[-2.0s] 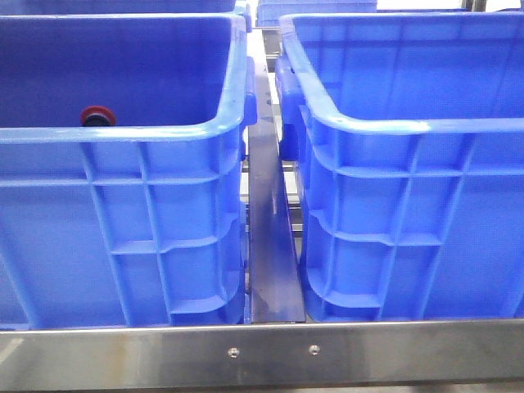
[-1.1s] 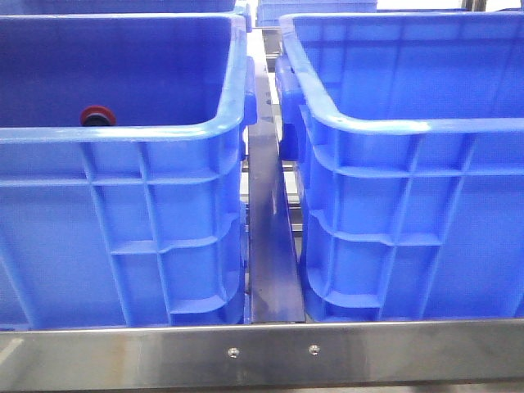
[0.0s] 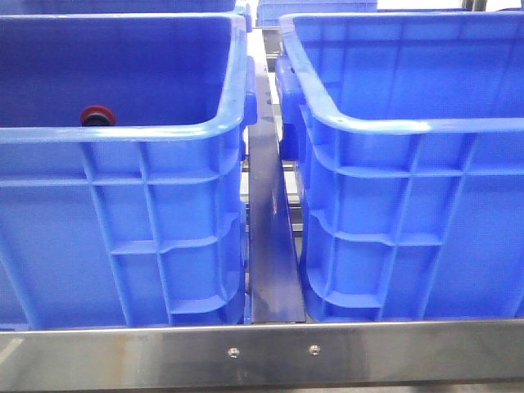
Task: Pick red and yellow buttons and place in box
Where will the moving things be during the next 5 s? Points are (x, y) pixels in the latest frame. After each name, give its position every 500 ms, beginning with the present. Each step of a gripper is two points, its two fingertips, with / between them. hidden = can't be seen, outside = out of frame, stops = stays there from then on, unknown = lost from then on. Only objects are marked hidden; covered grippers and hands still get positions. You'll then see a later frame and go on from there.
red mushroom push button: (97, 129) (97, 129) (97, 129) (97, 129) (97, 129) (97, 129) (98, 133) (90, 124) (123, 14) hidden hidden
left gripper: outside outside outside outside outside (52, 136)/(129, 130) (59, 151)/(120, 146) (67, 133)/(108, 129) (98, 18)/(142, 15) outside outside

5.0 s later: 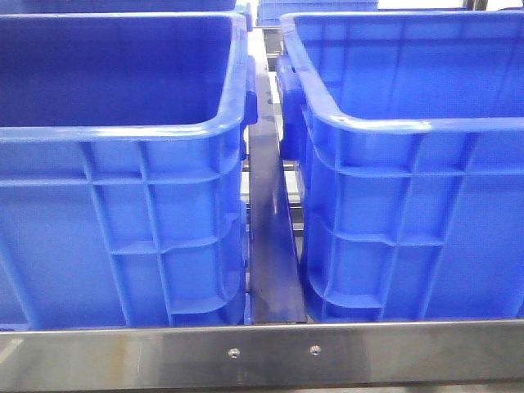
red mushroom push button: hidden hidden hidden hidden hidden hidden hidden hidden (357, 0) (405, 5) (449, 34)

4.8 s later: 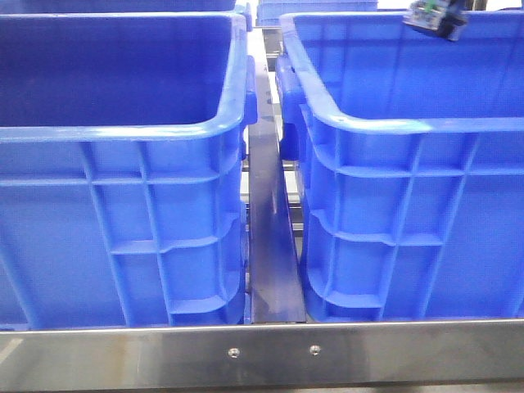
red mushroom push button: (440, 8) (463, 74) (419, 119) (424, 123) (425, 125) (423, 125) (425, 126) stops
right gripper: outside (445, 49)/(481, 46) (404, 99)/(434, 97) (409, 104)/(439, 102) (410, 108)/(440, 106) (405, 109)/(436, 107) (403, 109)/(443, 107) (411, 92)/(469, 88) (432, 42)/(499, 38) outside outside

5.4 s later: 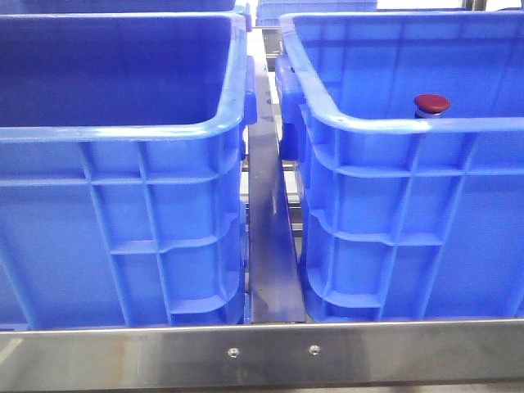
yellow mushroom push button: hidden hidden hidden hidden hidden (11, 92) (16, 21) hidden hidden hidden hidden
left gripper: outside (0, 41)/(3, 38) (0, 97)/(15, 93) (0, 152)/(26, 149) (0, 158)/(14, 154) (0, 101)/(18, 97) (0, 28)/(30, 26) outside outside outside outside

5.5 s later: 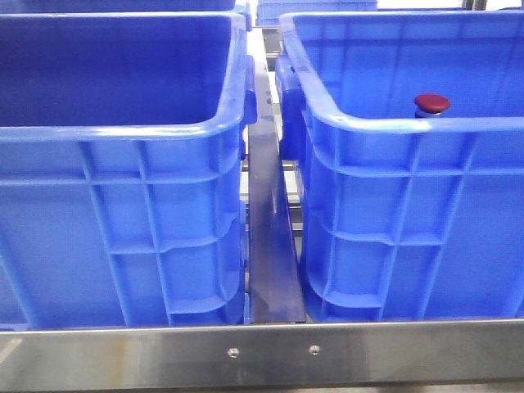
yellow mushroom push button: hidden hidden hidden hidden hidden (522, 88) (519, 101) (514, 114) (513, 120) stops
right gripper: outside outside outside outside outside (518, 55)/(522, 55) (504, 78)/(522, 77) (490, 100)/(522, 99) (483, 108)/(522, 107) (491, 78)/(522, 77) outside

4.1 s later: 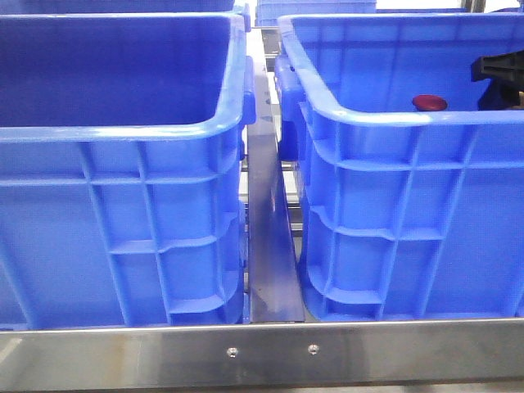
right gripper: (481, 109)/(522, 108) (494, 70)/(522, 69) outside outside outside outside outside outside outside outside outside

